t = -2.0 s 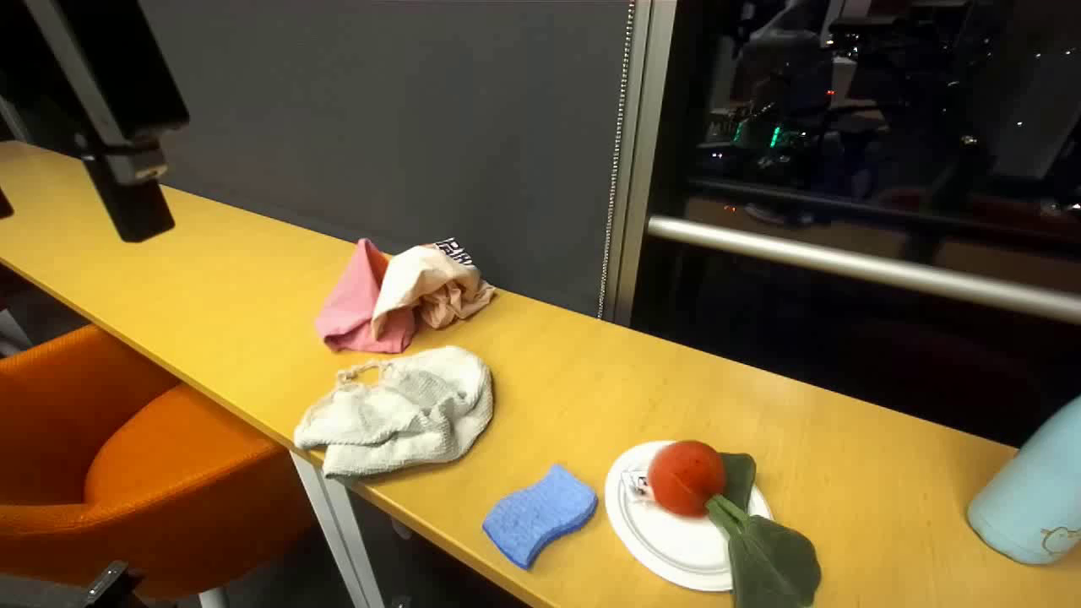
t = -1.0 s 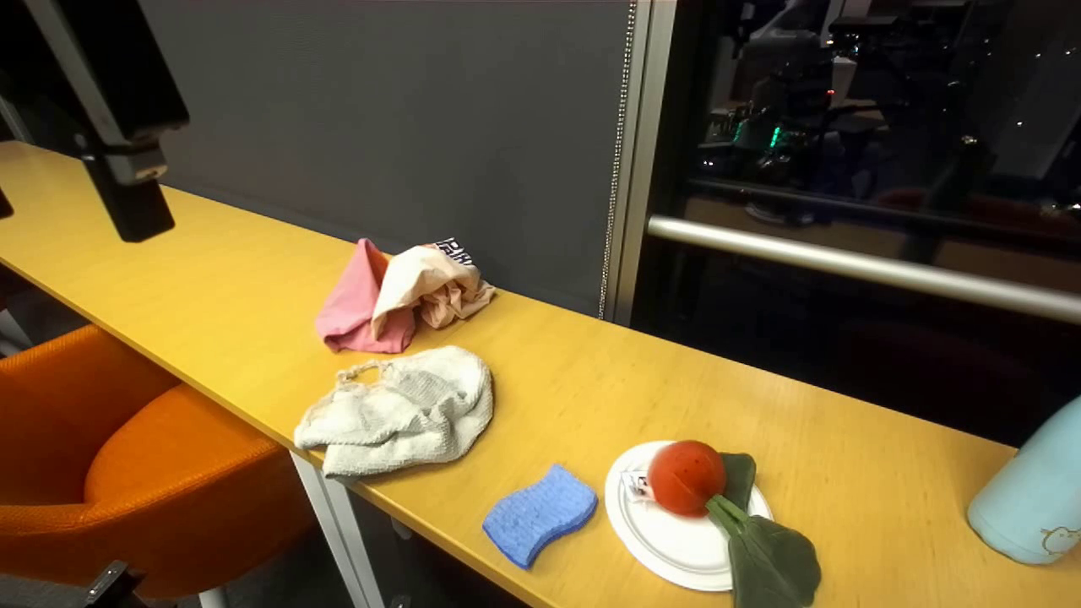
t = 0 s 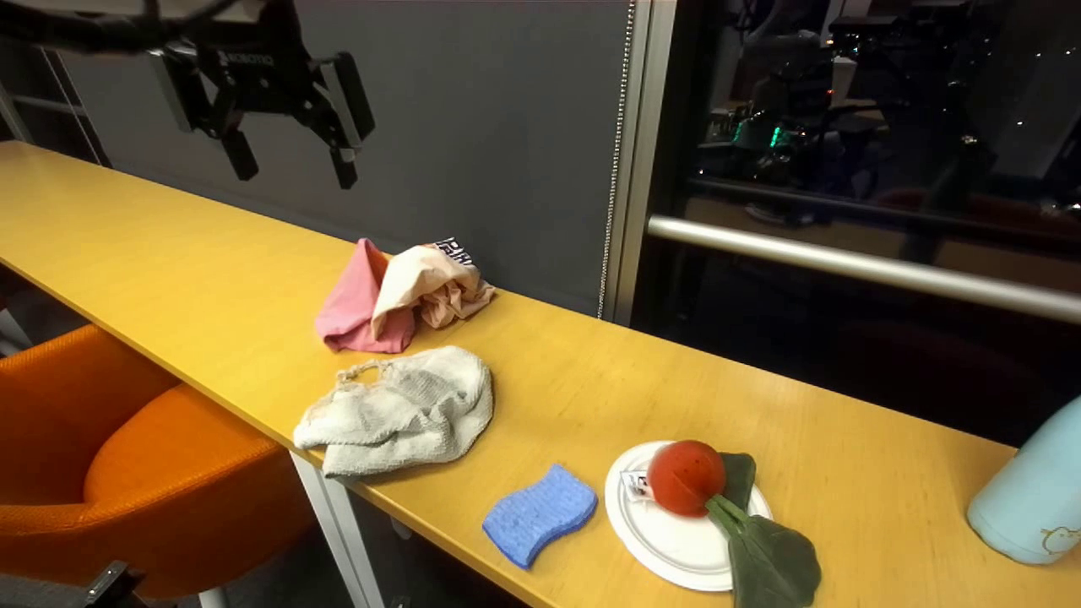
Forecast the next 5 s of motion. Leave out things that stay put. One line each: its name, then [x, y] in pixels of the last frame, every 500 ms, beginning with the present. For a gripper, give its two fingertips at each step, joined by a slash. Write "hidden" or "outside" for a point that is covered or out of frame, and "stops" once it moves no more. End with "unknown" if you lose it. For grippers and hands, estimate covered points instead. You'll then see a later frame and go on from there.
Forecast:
peach printed T-shirt: [434, 285] [434, 285] [434, 285] [434, 285] [433, 285] [428, 279] [427, 273] [448, 269] [469, 265] [490, 288] [512, 322]
gripper: [350, 184]/[259, 178] [381, 221]/[308, 216] [409, 265]/[347, 262] [428, 287]/[374, 284] [422, 295]/[378, 291] [399, 273]/[383, 272] [382, 235]/[379, 235] [412, 158]/[409, 158] [471, 154]/[468, 155] [557, 215]/[551, 216] [584, 256]/[542, 262]

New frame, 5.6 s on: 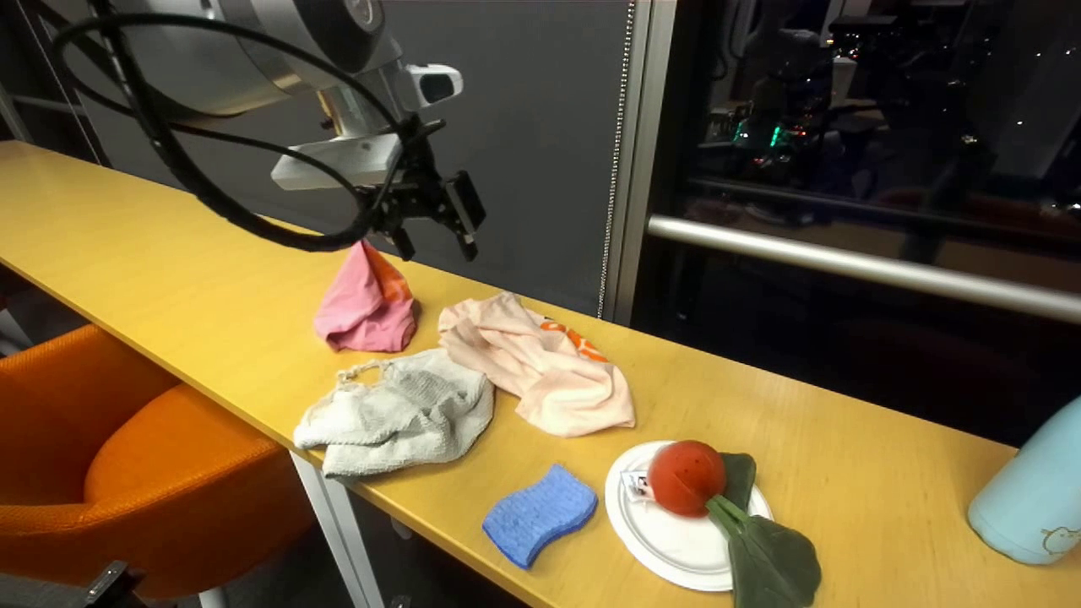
white knitted cloth: [399, 410] [399, 410] [399, 410] [399, 410] [399, 409] [398, 400] [383, 380] [367, 353] [359, 329] stops
pink and orange cloth: [365, 304] [365, 304] [365, 304] hidden hidden hidden [367, 295] [367, 281] [367, 267] stops
gripper: [473, 257]/[415, 257] [434, 321]/[372, 317] [417, 399]/[359, 384] [455, 428]/[402, 408] [452, 446]/[402, 425] [442, 431]/[397, 409] [403, 398]/[362, 375] [377, 356]/[337, 335] [362, 315]/[322, 295] [364, 272]/[320, 252] [383, 294]/[332, 273]

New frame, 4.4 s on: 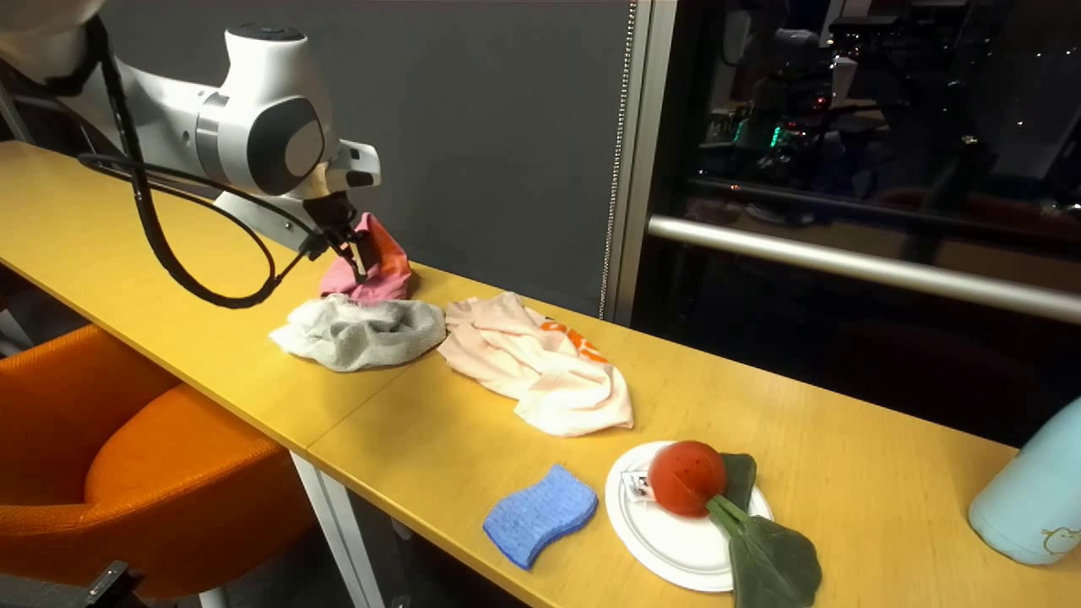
blue sponge: [540, 515] [540, 515] [540, 515] [540, 515] [540, 515] [540, 515] [548, 517] [574, 514] [624, 524] [673, 532] [757, 562]
white paper plate: [689, 515] [689, 515] [689, 515] [689, 515] [689, 515] [689, 515] [689, 515] [691, 515] [718, 505] [743, 492] [769, 472]
plush radish with green leaves: [731, 517] [731, 517] [731, 517] [731, 517] [731, 517] [731, 517] [731, 517] [733, 516] [760, 508] [783, 489] [797, 451]
gripper: [361, 279]/[318, 259] [380, 281]/[330, 261] [414, 378]/[357, 355] [443, 421]/[381, 397] [416, 400]/[357, 379] [446, 475]/[388, 445] [491, 528]/[435, 491] [534, 548]/[477, 504] [594, 571]/[533, 522] [647, 586]/[584, 531] outside/[679, 565]

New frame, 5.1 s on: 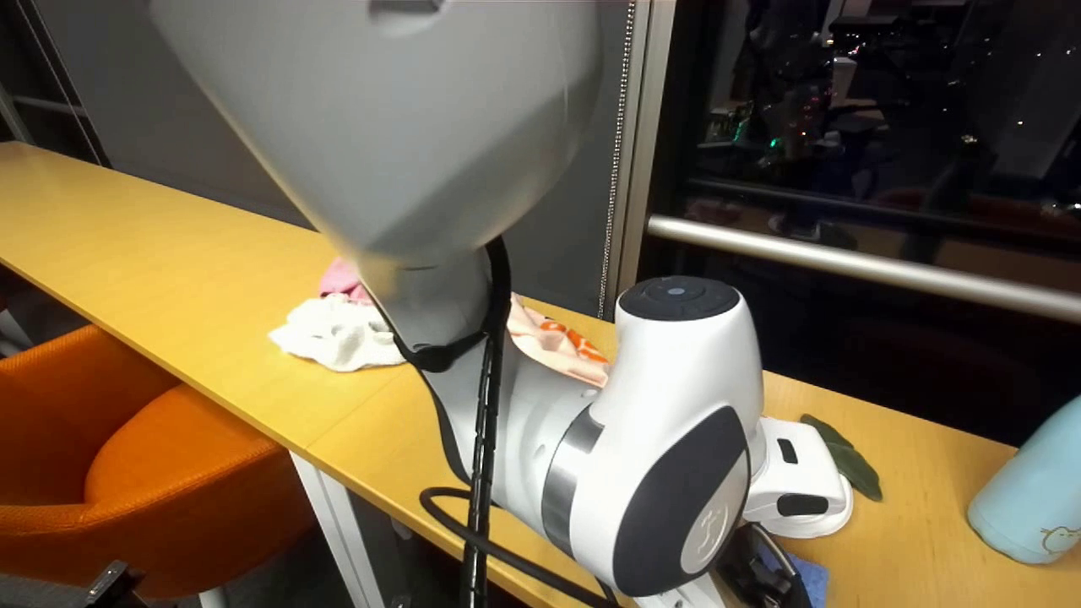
peach printed T-shirt: [537, 363] [537, 363] [537, 363] [537, 363] [537, 363] [537, 363] [535, 361] [526, 352] [516, 342] [501, 334] [515, 334]
blue sponge: [768, 566] [715, 521] [666, 483] [649, 491] stops
white paper plate: [772, 469] [769, 458] [767, 448] stops
gripper: outside/[685, 560] [721, 512]/[655, 459] [660, 438]/[605, 392] [613, 415]/[563, 375] [579, 390]/[532, 357] [566, 398]/[539, 379] [555, 385]/[552, 384] [537, 341]/[535, 340] [493, 286]/[491, 285] [460, 256]/[457, 255] [541, 235]/[538, 233]

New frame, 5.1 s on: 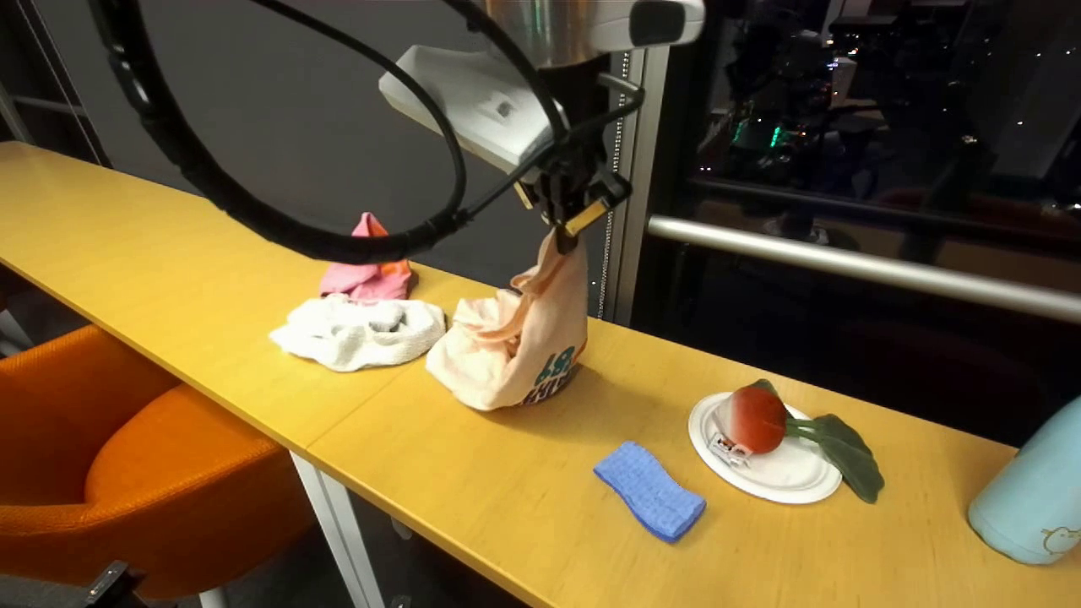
peach printed T-shirt: [519, 334] [613, 423] [698, 461] [647, 352] [562, 236] [705, 300] [643, 287] [514, 335] [425, 434] [419, 446] [419, 446]
blue sponge: [649, 491] [677, 503] [787, 545] [802, 547] stops
gripper: [570, 250]/[567, 249] [759, 329]/[755, 326] [873, 282]/[867, 279] [635, 98]/[632, 97] [637, 24]/[634, 23] [822, 82]/[818, 81] [630, 62]/[627, 61] [381, 110]/[375, 108] [332, 259]/[271, 235] [550, 334]/[463, 306] [600, 403]/[522, 372]

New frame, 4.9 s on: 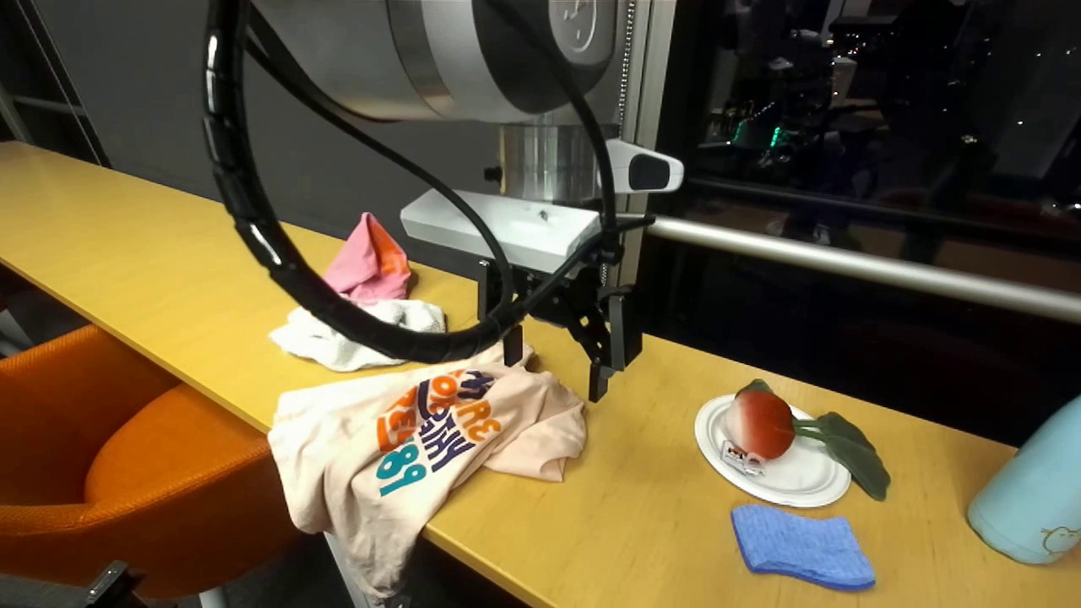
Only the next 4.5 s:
peach printed T-shirt: [419, 446] [419, 446] [419, 446] [419, 446] [420, 447] [429, 449] [463, 458] [515, 474] [536, 480] [539, 480]
gripper: [598, 396]/[519, 366] [631, 460]/[558, 423] [628, 463]/[567, 426] [588, 458]/[537, 418] [581, 466]/[543, 433] [577, 459]/[567, 450] [651, 436]/[649, 435] [713, 402]/[711, 401] [737, 391]/[721, 381] [694, 316]/[654, 294]

